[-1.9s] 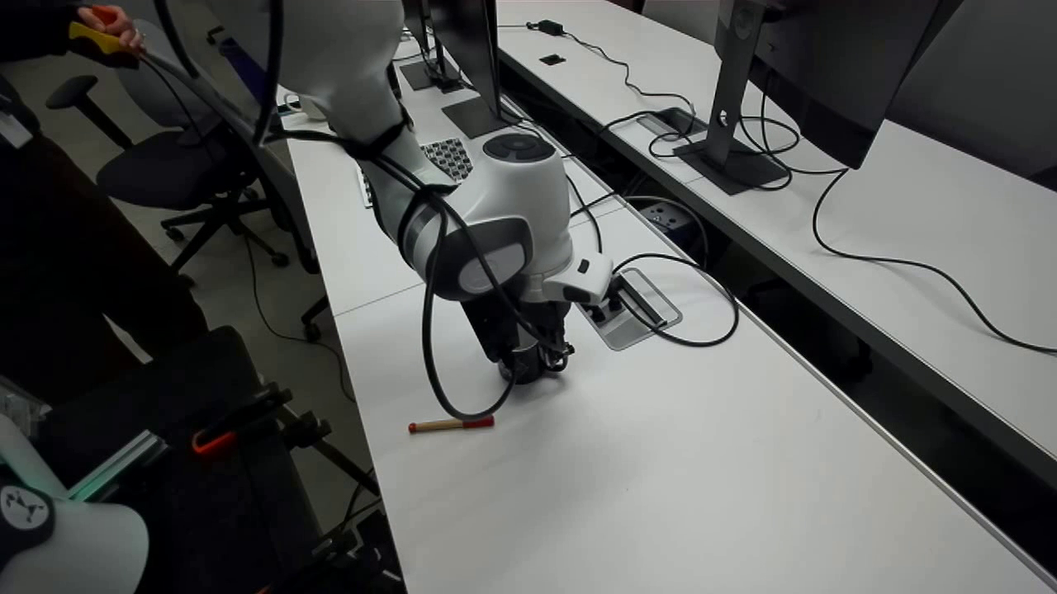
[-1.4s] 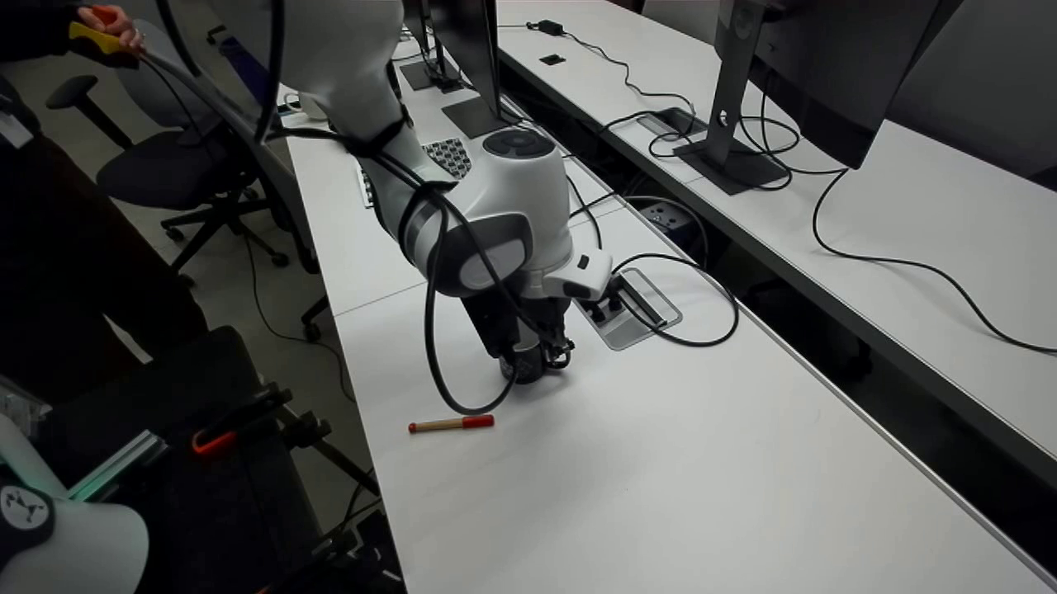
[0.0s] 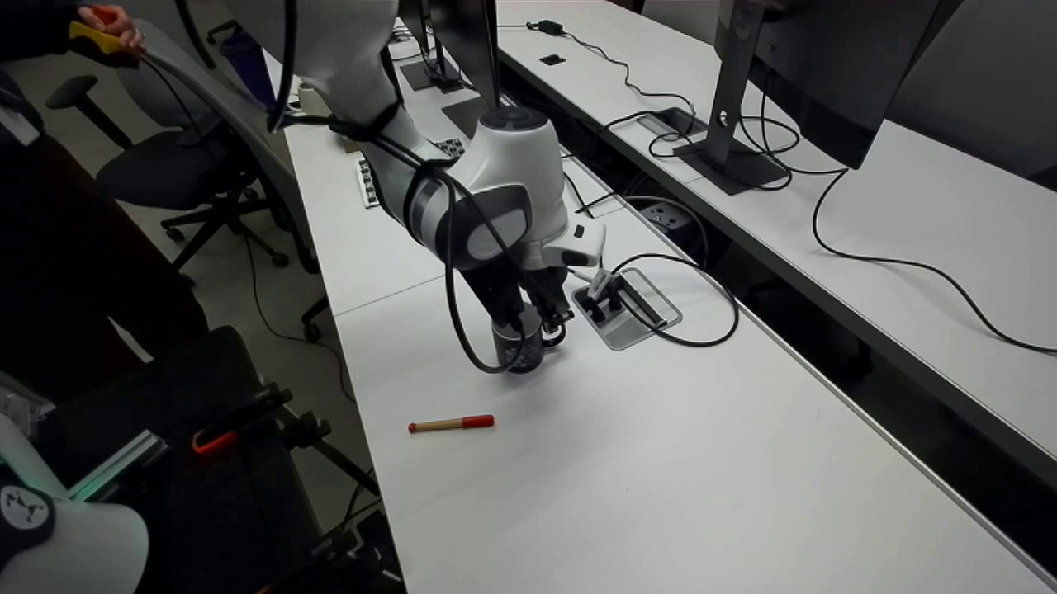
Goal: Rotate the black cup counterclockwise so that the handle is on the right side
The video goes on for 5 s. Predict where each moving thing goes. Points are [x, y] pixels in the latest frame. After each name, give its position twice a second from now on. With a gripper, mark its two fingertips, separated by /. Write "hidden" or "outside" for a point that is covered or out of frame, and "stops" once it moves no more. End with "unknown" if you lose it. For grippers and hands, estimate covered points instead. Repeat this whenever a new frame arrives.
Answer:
gripper: [552, 331]/[552, 331] [552, 320]/[552, 320] [552, 318]/[552, 317] [555, 315]/[555, 315] [555, 313]/[555, 313] [551, 310]/[551, 309] [547, 306]/[547, 306] [540, 301]/[539, 300] [533, 296]/[533, 296] [528, 292]/[528, 291] [525, 291]/[524, 291]

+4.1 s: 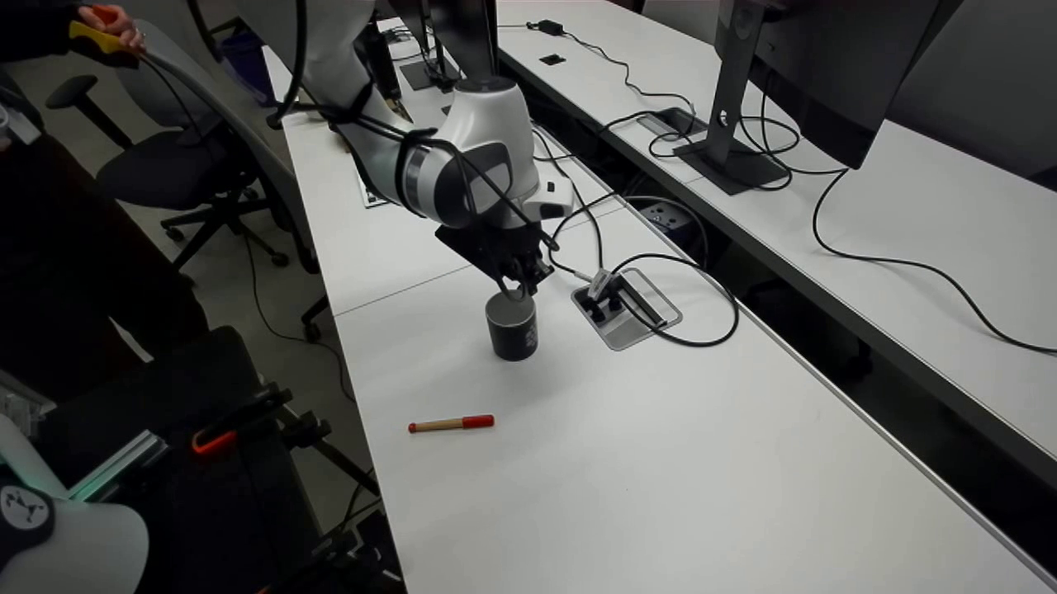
black cup: [512, 325] [512, 324] [510, 323] [508, 322] [506, 322] [504, 321] [502, 321] [499, 323] [495, 323] stops
gripper: [532, 295]/[531, 294] [528, 291]/[527, 291] [523, 292]/[523, 292] [518, 292]/[518, 292] [514, 292]/[514, 291] [508, 292]/[508, 292] [502, 294]/[501, 294] [497, 295]/[496, 294] [486, 293]/[485, 293] [479, 295]/[479, 295] [476, 299]/[475, 299]

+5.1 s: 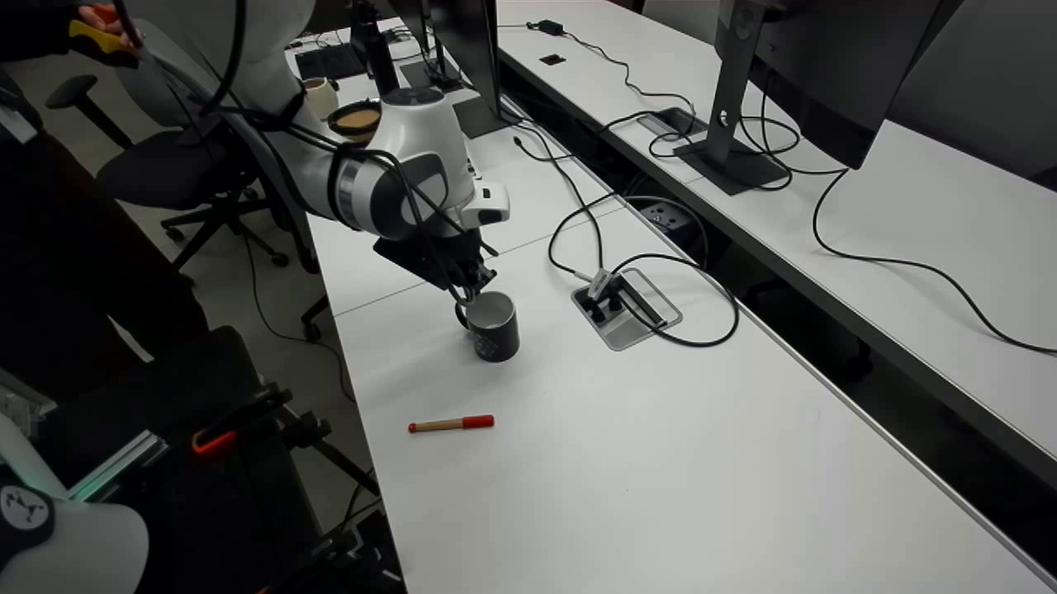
black cup: [491, 327] [489, 330] [489, 333] [489, 336] [491, 339] [494, 343] [497, 346] [500, 350] [500, 353] stops
gripper: [475, 299]/[475, 299] [472, 307]/[472, 307] [468, 310]/[468, 310] [465, 314]/[464, 314] [464, 324]/[463, 324] [467, 330]/[467, 330] [469, 334]/[469, 334] [469, 341]/[469, 341] [469, 348]/[469, 348] [470, 357]/[470, 356] [472, 362]/[472, 361]

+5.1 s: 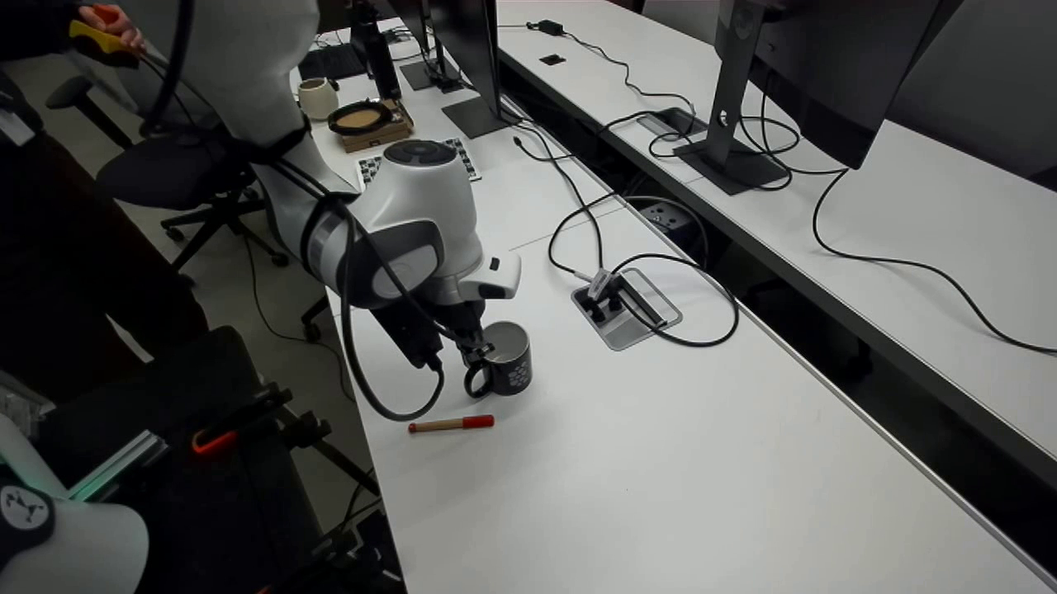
black cup: [504, 358] [508, 361] [513, 364] [517, 367] [518, 368] [519, 370] [522, 371] [524, 371] stops
gripper: [473, 363]/[473, 363] [482, 373]/[482, 372] [490, 380]/[490, 379] [495, 385]/[495, 384] [497, 392]/[497, 392] [502, 400]/[502, 399] [514, 396]/[514, 395] [519, 397]/[519, 396] [527, 399]/[526, 399] [537, 399]/[536, 398] [557, 400]/[555, 397]

